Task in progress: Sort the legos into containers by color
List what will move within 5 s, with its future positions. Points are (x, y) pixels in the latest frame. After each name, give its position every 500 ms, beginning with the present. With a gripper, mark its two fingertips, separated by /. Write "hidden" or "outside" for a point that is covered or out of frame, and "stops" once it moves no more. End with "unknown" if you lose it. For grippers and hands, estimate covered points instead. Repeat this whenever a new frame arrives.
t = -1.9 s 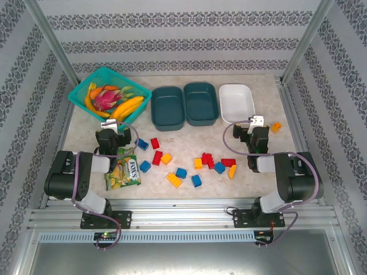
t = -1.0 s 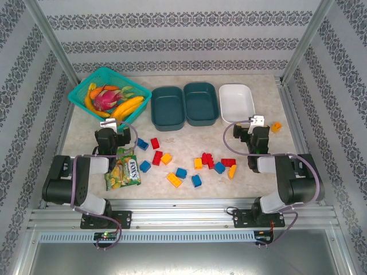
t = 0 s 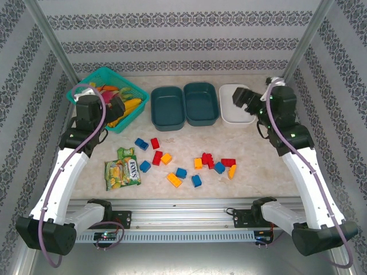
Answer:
orange stepped lego brick: hidden hidden hidden hidden (276, 127) (275, 126) (263, 113) (243, 105) (232, 109) stops
robot's left gripper: (97, 111)/(117, 102) (151, 140)/(167, 139) (171, 145)/(187, 146) (191, 129)/(207, 129) (192, 126)/(208, 124) (195, 123)/(210, 120) (190, 119)/(206, 116) (169, 105)/(184, 97) (164, 106)/(179, 98) (136, 124)/(151, 113) (133, 146)/(144, 135)
robot's right gripper: (239, 91)/(258, 98) (231, 157)/(244, 162) (268, 130)/(277, 144) (276, 113)/(285, 126) (272, 119)/(280, 129) (273, 123)/(278, 129) (266, 113)/(271, 117) (236, 99)/(241, 102) (229, 106)/(239, 111) (211, 83)/(224, 88) (177, 134)/(188, 132)

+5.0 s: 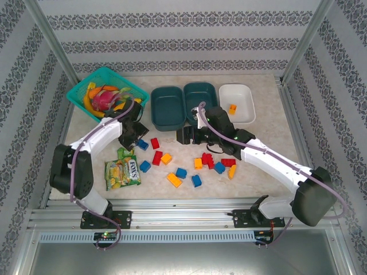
small blue lego brick: (139, 142) (139, 142) (139, 142) (139, 142) (139, 142) (139, 142) (142, 146) (144, 152) stops
small blue lego brick: (144, 146) (144, 146) (144, 146) (144, 146) (144, 146) (143, 145) (145, 150) (147, 155) stops
robot's left gripper: (133, 146)/(144, 135) (135, 144)/(143, 135) (136, 143)/(144, 134) (135, 146)/(144, 138) (136, 147)/(143, 140) (136, 144)/(141, 140) (139, 141)/(144, 138) (141, 152)/(147, 150) (141, 152)/(149, 150) (142, 151)/(148, 149) (141, 148)/(148, 147)

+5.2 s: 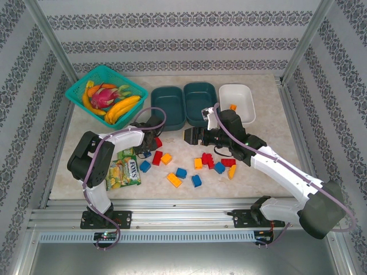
small blue lego brick: (143, 150) (143, 149) (143, 147) hidden (168, 112) (169, 112) hidden (169, 112) stops
long red lego brick: (228, 162) (228, 162) (228, 162) (228, 162) (228, 162) (228, 162) (228, 162) (227, 161) (224, 160) (222, 158) (218, 154)
robot's left gripper: (140, 150)/(148, 148) (140, 148)/(146, 147) (141, 139)/(147, 138) (160, 102)/(166, 100) (166, 112)/(174, 110) (164, 109)/(177, 104) (172, 136)/(186, 133) stops
robot's right gripper: (183, 134)/(194, 133) (183, 134)/(194, 133) (183, 134)/(194, 133) (192, 122)/(205, 123) (203, 119)/(216, 124) (237, 136)/(248, 148) (234, 150)/(241, 162) (225, 154)/(231, 166) (226, 154)/(230, 167) (224, 153)/(230, 165) (220, 143)/(227, 154)

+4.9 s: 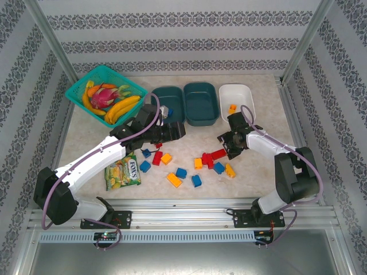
small blue lego brick: (146, 153) (146, 153) (146, 153) (146, 153) (146, 153) (146, 153) (146, 153) (146, 153) (146, 153) (146, 150) (146, 137)
long red lego brick: (218, 154) (217, 155) (217, 155) (216, 140) (201, 110) (201, 113) hidden (201, 113) stops
robot's left gripper: (170, 135)/(184, 132) (171, 133)/(185, 129) (176, 134)/(189, 130) (174, 131)/(188, 127) (164, 104)/(177, 96) (164, 106)/(177, 97) (147, 131)/(160, 123) (141, 156)/(153, 149) (143, 156)/(152, 151) (144, 155)/(149, 152) (147, 127)/(152, 124)
robot's right gripper: (221, 143)/(227, 154) (216, 147)/(223, 158) (216, 150)/(221, 158) (218, 135)/(222, 140) (198, 105)/(203, 108) (197, 109)/(206, 113) (185, 101)/(197, 102) (173, 154)/(186, 148) (173, 152)/(187, 146) (173, 151)/(188, 145) (188, 133)/(205, 131)

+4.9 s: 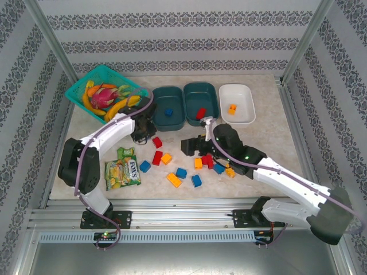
small blue lego brick: (144, 140) (156, 128) (163, 123) (163, 124) hidden hidden hidden hidden hidden hidden hidden
orange curved lego brick: (229, 170) (229, 170) (229, 170) (229, 170) (229, 170) (229, 170) (228, 163) (226, 158) (226, 157) (228, 150) (237, 126)
robot's left gripper: (144, 138)/(149, 136) (160, 115)/(165, 113) (159, 124)/(168, 122) (166, 115)/(179, 113) (171, 136)/(186, 136) (172, 136)/(186, 136) (170, 134)/(185, 134) (170, 135)/(184, 134) (178, 141)/(193, 141) (181, 141)/(194, 141) (188, 128)/(202, 128)
robot's right gripper: (182, 142)/(198, 138) (203, 121)/(222, 125) (233, 139)/(247, 151) (233, 161)/(242, 177) (235, 167)/(233, 185) (230, 165)/(229, 181) (233, 157)/(230, 169) (232, 147)/(230, 161) (227, 152)/(227, 164) (223, 154)/(223, 158) (240, 119)/(241, 123)

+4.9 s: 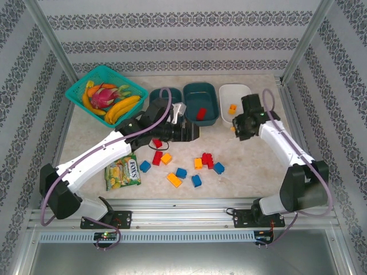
orange curved lego brick: (237, 129) (237, 113) (240, 117) (241, 120) hidden (241, 120) (241, 120) (241, 120) (241, 120) hidden (241, 120)
small red lego brick: (157, 142) (157, 142) (157, 142) (157, 142) (157, 142) (157, 142) (157, 142) (156, 142) (165, 131) (187, 108) (195, 111)
robot's left gripper: (185, 134)/(199, 134) (196, 115)/(210, 113) (198, 115)/(211, 113) (185, 118)/(200, 115) (150, 140)/(165, 134) (152, 148)/(165, 143) (151, 147)/(161, 143) (155, 143)/(161, 140) (154, 135)/(160, 133) (189, 105)/(195, 105) (193, 109)/(199, 108)
robot's right gripper: (235, 128)/(236, 132) (239, 111)/(241, 114) (241, 116)/(243, 119) (239, 107)/(244, 115) (203, 108)/(215, 113) (181, 141)/(197, 137) (183, 140)/(200, 135) (184, 140)/(201, 136) (194, 131)/(212, 130) (214, 117)/(233, 122) (224, 122)/(242, 129)

